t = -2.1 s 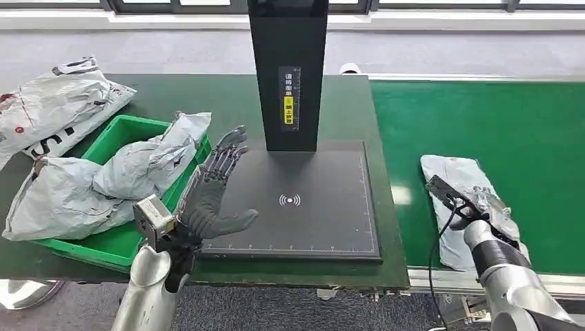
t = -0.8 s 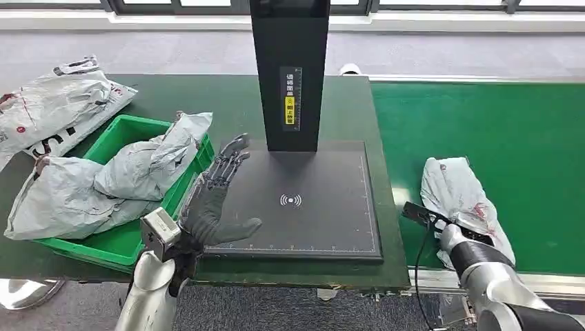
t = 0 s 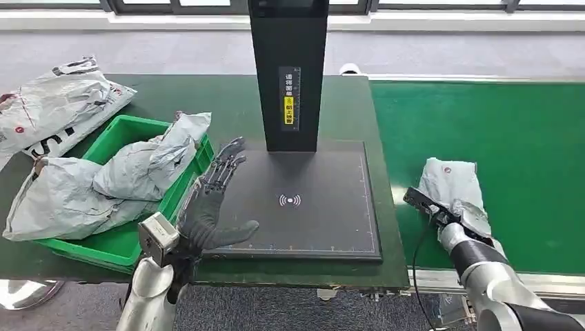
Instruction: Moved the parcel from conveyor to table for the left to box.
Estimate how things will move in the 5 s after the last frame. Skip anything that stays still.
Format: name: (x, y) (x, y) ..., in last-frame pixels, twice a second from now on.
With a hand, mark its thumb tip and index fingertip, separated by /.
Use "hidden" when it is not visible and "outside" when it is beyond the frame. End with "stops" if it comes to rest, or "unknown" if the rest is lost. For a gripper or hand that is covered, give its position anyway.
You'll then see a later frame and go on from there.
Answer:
white plastic parcel with red print: (460, 211) (419, 147) (355, 129) (313, 174) (280, 208) (288, 199) (300, 191) (304, 187) stops
left robot hand: (257, 224)/(242, 139) (252, 220)/(229, 139) (251, 222)/(227, 142) (251, 222)/(227, 142) (250, 222)/(227, 143) (251, 223)/(227, 143) (253, 221)/(230, 142) (259, 213)/(236, 139) (268, 209)/(252, 147) (277, 210)/(274, 163) (287, 212)/(295, 180)
right robot hand: (437, 214)/(459, 199) (411, 169)/(437, 144) (349, 165)/(367, 135) (315, 194)/(326, 163) (292, 214)/(299, 183) (317, 199)/(334, 167) (338, 183)/(360, 146) (352, 168)/(362, 136) (350, 170)/(359, 133) (339, 185)/(362, 131) (329, 199)/(365, 130)

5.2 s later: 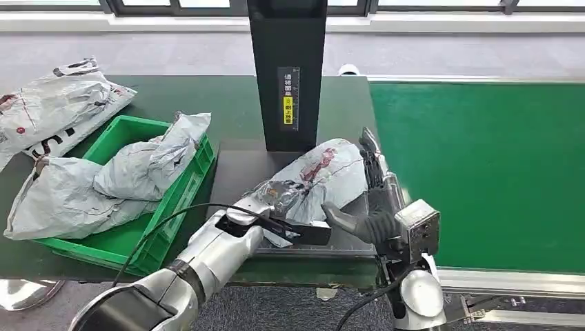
white plastic parcel with red print: (306, 188) (298, 180) (290, 171) (282, 163) (248, 139) (215, 115) (180, 103) (143, 137) (127, 157) (123, 167) (125, 169)
left robot hand: (291, 212)/(303, 187) (280, 196)/(293, 167) (269, 180)/(283, 148) (258, 165)/(272, 128) (224, 142)/(231, 106) (191, 120)/(189, 84) (159, 110)/(148, 74) (130, 146)/(113, 112) (120, 176)/(101, 145) (108, 188)/(83, 156) (112, 170)/(55, 146)
right robot hand: (324, 205)/(366, 129) (335, 208)/(379, 135) (345, 210)/(393, 141) (355, 213)/(407, 146) (357, 216)/(410, 151) (360, 220)/(413, 155) (363, 223)/(416, 159) (366, 224)/(419, 161) (372, 221)/(425, 159) (371, 212)/(425, 152) (370, 204)/(424, 145)

